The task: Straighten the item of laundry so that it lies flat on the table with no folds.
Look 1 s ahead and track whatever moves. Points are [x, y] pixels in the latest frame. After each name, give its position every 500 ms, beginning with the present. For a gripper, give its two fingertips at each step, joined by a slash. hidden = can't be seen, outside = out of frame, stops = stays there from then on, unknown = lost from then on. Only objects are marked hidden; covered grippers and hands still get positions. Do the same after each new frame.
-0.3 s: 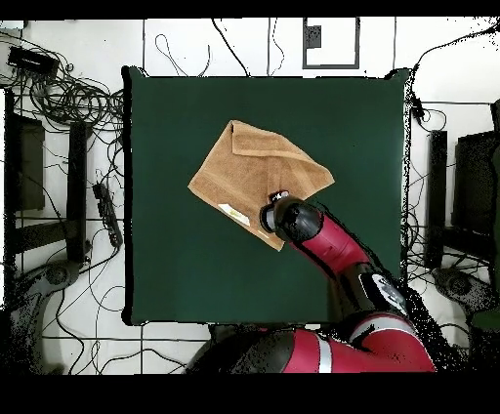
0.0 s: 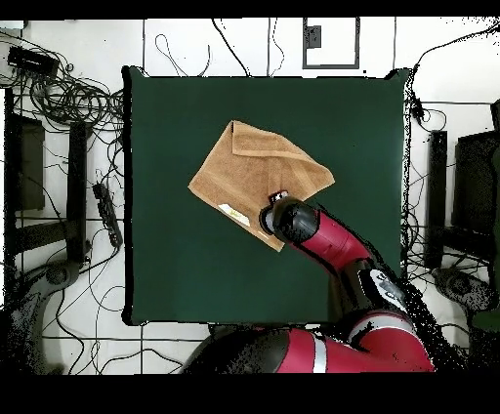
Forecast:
tan towel: [256, 181] [261, 186] [278, 196]
gripper: [283, 207]/[283, 207] [298, 212]/[298, 212] [321, 218]/[321, 218]

